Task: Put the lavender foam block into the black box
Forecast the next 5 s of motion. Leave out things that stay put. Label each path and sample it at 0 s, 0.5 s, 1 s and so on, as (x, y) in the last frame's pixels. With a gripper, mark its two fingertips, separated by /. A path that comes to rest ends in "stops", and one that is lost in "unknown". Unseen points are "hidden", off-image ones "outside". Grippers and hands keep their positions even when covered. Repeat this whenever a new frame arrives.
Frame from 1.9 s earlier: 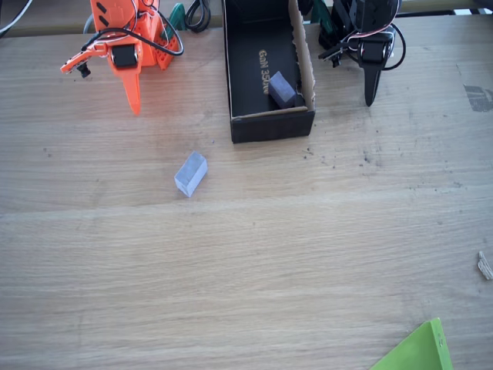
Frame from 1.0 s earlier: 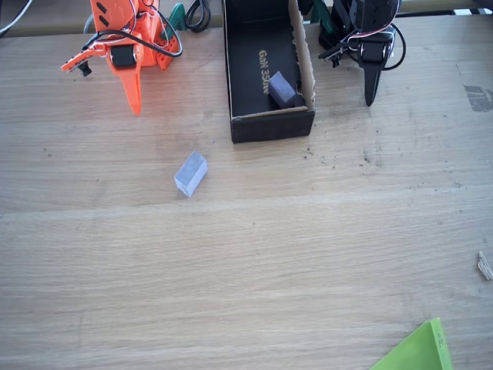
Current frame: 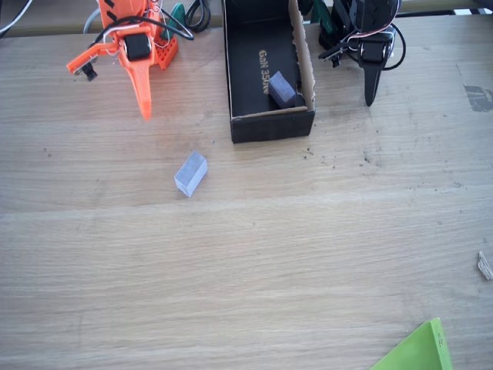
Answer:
left gripper: (147, 119)/(146, 115) (145, 116)/(143, 112) (154, 135)/(151, 130) (168, 140)/(151, 123) (180, 142)/(160, 126) (190, 156)/(169, 141) (191, 167)/(169, 149) (191, 178)/(170, 158) (195, 184)/(174, 163) (202, 187)/(180, 166) (195, 179)/(182, 166)

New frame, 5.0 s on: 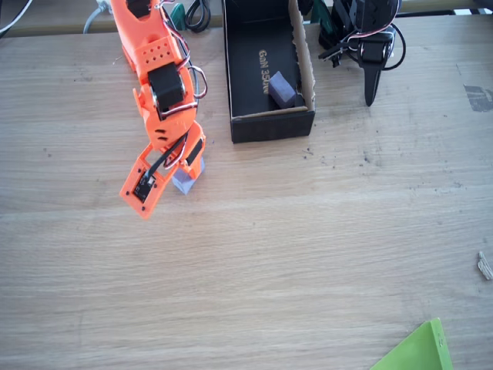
lavender foam block: (188, 172) (183, 159) (213, 135) (243, 110) (273, 86) (270, 64) (271, 40) (264, 57) (255, 83) (247, 104) (247, 104)
left gripper: (195, 179)/(182, 166) (189, 165)/(176, 153) (219, 140)/(206, 128) (249, 115)/(235, 104) (279, 90)/(265, 80) (277, 66)/(262, 57) (278, 41)/(262, 34) (234, 53)/(222, 47) (178, 74)/(172, 68) (131, 95)/(130, 90) (125, 116)/(125, 111)

